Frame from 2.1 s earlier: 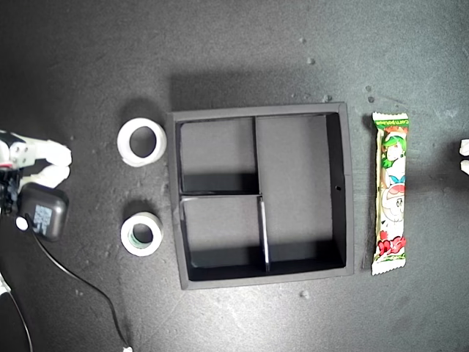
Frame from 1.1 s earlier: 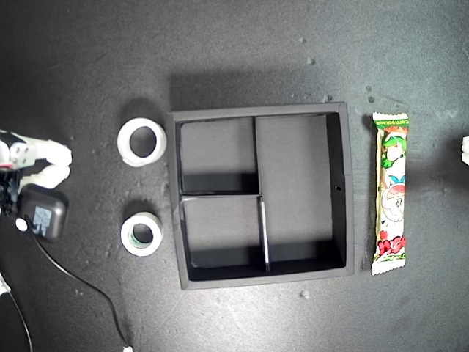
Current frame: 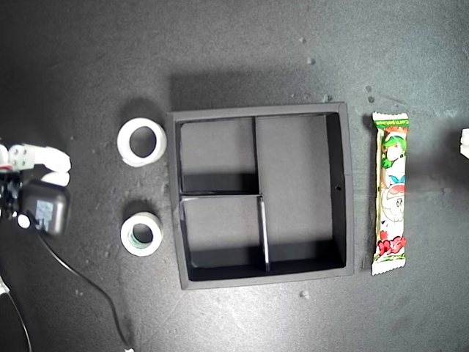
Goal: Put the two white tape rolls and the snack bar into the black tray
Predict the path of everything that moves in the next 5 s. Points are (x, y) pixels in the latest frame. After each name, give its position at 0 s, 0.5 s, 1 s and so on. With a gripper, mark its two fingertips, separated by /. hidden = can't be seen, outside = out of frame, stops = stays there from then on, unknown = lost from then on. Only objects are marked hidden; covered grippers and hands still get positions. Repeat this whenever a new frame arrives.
wide white tape roll: (141, 142) (141, 142) (141, 142) (141, 142) (141, 142) (141, 141) (141, 139) (140, 138) (135, 139) (130, 149) (150, 168)
colorful wrapped snack bar: (391, 193) (391, 193) (391, 193) (391, 193) (391, 193) (391, 193) (391, 193) (391, 193) (388, 192) (390, 194) (395, 222)
left gripper: (69, 164)/(68, 178) (78, 178)/(75, 193) (89, 197)/(86, 211) (105, 167)/(96, 192) (131, 161)/(111, 191) (143, 145)/(121, 177) (145, 142)/(124, 171) (148, 138)/(127, 165) (142, 140)/(126, 163) (134, 154)/(123, 174) (155, 176)/(143, 196)
right gripper: (462, 136)/(461, 150) (449, 132)/(447, 144) (440, 150)/(436, 162) (443, 165)/(443, 185) (408, 193)/(425, 216) (385, 211)/(413, 227) (384, 209)/(414, 224) (383, 206)/(415, 221) (372, 198)/(405, 212) (366, 192)/(395, 207) (371, 224)/(399, 235)

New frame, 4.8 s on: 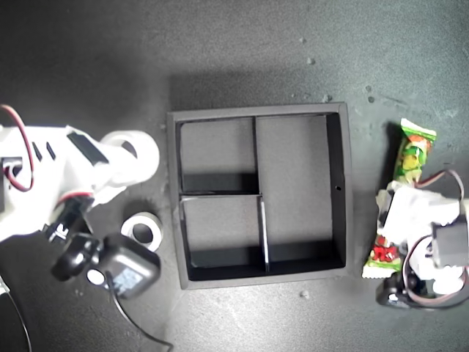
wide white tape roll: (130, 158) (180, 184) (211, 182) (223, 160) (226, 141) (220, 142) stops
colorful wrapped snack bar: (399, 199) (389, 257) (313, 252) (316, 253) (319, 252) (294, 217) (284, 203) stops
left gripper: (136, 165)/(125, 186) (183, 192)/(171, 210) (219, 191)/(207, 208) (227, 166)/(215, 185) (232, 147)/(218, 167) (222, 137)/(202, 173) (198, 165)/(176, 206) (165, 218)/(141, 257) (147, 246)/(123, 286) (144, 239)/(122, 276) (142, 231)/(123, 263)
right gripper: (378, 198)/(403, 212) (361, 263)/(393, 269) (284, 258)/(315, 266) (289, 258)/(320, 266) (289, 257)/(327, 268) (299, 253)/(342, 268) outside outside (468, 194)/(468, 213) (465, 193)/(468, 210) (461, 184)/(464, 198)

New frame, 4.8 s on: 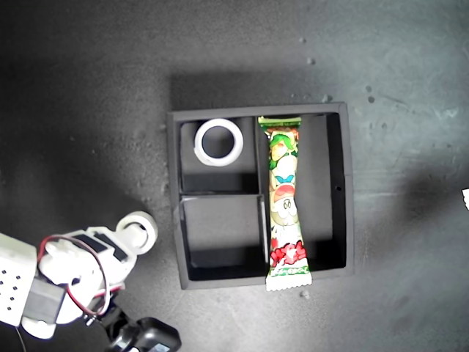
small white tape roll: (136, 232) (137, 226) (130, 225) (153, 236) (198, 253) (225, 244) (221, 240) (221, 242) stops
left gripper: (142, 235)/(119, 270) (142, 225)/(127, 253) (134, 225)/(124, 246) (156, 236)/(147, 255) (200, 254)/(190, 274) (230, 244)/(218, 265) (233, 237)/(218, 271) (143, 215)/(133, 241) (53, 194)/(48, 210) (62, 185)/(58, 200) (70, 177)/(67, 191)
right gripper: (463, 193)/(467, 207) (458, 170)/(459, 184) (458, 168)/(459, 183) (458, 166)/(461, 184) (458, 162)/(462, 184) (458, 159)/(462, 181) (459, 155)/(461, 178) stops

